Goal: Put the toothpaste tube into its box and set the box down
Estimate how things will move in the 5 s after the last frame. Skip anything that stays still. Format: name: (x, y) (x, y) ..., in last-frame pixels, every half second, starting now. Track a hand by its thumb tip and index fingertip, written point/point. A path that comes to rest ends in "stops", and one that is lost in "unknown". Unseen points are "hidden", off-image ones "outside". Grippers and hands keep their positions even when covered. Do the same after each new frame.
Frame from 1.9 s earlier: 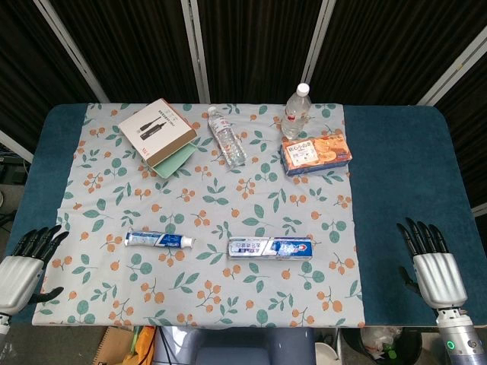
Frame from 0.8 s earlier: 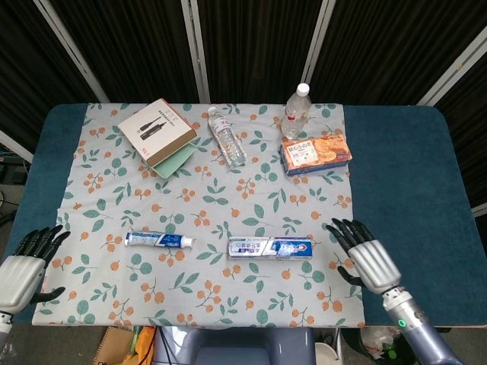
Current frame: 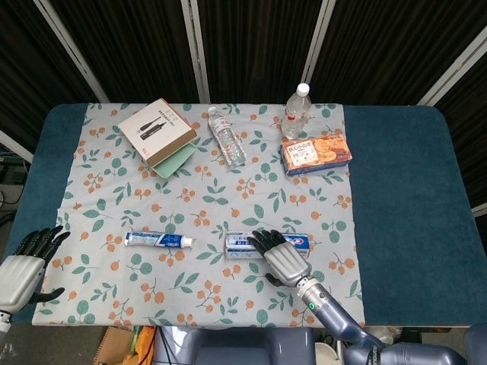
blue and white toothpaste tube: (158, 240) (158, 240) (158, 240) (158, 240) (158, 240) (158, 240) (158, 240) (156, 242) (154, 235) (151, 207) (150, 198)
blue and white toothpaste box: (267, 246) (267, 249) (266, 250) (269, 251) (275, 248) (282, 243) (288, 242) (297, 238) (301, 237) (295, 239) (279, 242)
left robot hand: (65, 289)/(70, 232) (66, 289)/(72, 232) (68, 290)/(75, 233) (74, 287)/(84, 240) (94, 270)/(105, 235) (119, 252)/(132, 225) (142, 252)/(155, 229) (145, 251)/(156, 234) (144, 243)/(154, 226) (139, 211)/(154, 193) (139, 200)/(155, 184)
right robot hand: (266, 275)/(247, 238) (261, 266)/(243, 230) (261, 268)/(245, 237) (259, 262)/(249, 236) (264, 257)/(256, 231) (270, 252)/(263, 225) (276, 250)/(269, 224) (284, 246)/(278, 220) (288, 246)/(282, 218) (282, 247)/(277, 219) (267, 249)/(264, 220)

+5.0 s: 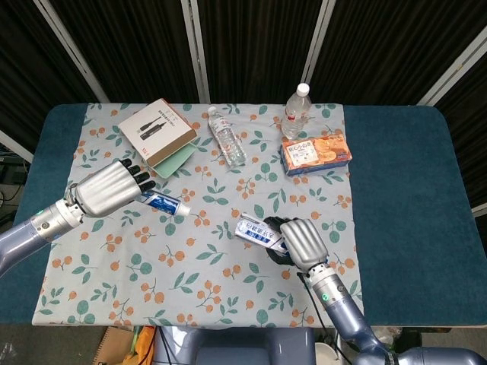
blue and white toothpaste tube: (150, 198) (167, 203) (190, 207) (203, 209) (219, 197) (231, 186) (239, 178) (245, 179) (252, 172) (277, 155) (308, 143)
blue and white toothpaste box: (279, 242) (273, 244) (275, 241) (279, 238) (279, 233) (280, 229) (278, 232) (270, 242) (280, 234) (295, 224) (316, 213)
left robot hand: (139, 200)/(155, 184) (156, 204)/(173, 190) (178, 207)/(194, 194) (194, 209)/(211, 197) (217, 202)/(236, 188) (233, 195)/(254, 181) (241, 191)/(264, 177) (247, 196)/(275, 178) (255, 192)/(283, 182) (266, 196)/(296, 183) (223, 193)/(252, 171)
right robot hand: (267, 249)/(264, 220) (260, 252)/(259, 221) (263, 249)/(262, 219) (265, 245)/(266, 215) (261, 235)/(268, 204) (262, 228)/(273, 196) (264, 231)/(275, 198) (258, 240)/(269, 206) (268, 232)/(282, 199) (285, 221)/(305, 189) (307, 207)/(333, 181)

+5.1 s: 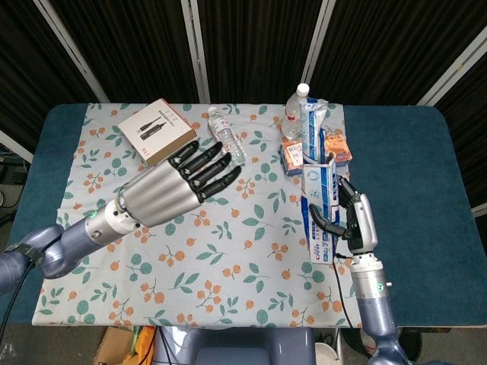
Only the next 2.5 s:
blue and white toothpaste tube: (314, 141) (426, 107) (410, 177) (378, 200) (326, 246) (298, 267)
blue and white toothpaste box: (320, 211) (384, 187) (400, 185) (377, 203) (326, 246) (298, 268)
left robot hand: (212, 192)/(240, 168) (145, 216)/(162, 189) (116, 250)/(127, 219) (105, 284)/(117, 251) (96, 286)/(106, 251) (90, 284)/(97, 246)
right robot hand: (311, 205)/(339, 179) (372, 180)/(412, 165) (391, 181)/(431, 177) (366, 196)/(400, 183) (312, 243)/(327, 215) (288, 266)/(293, 237)

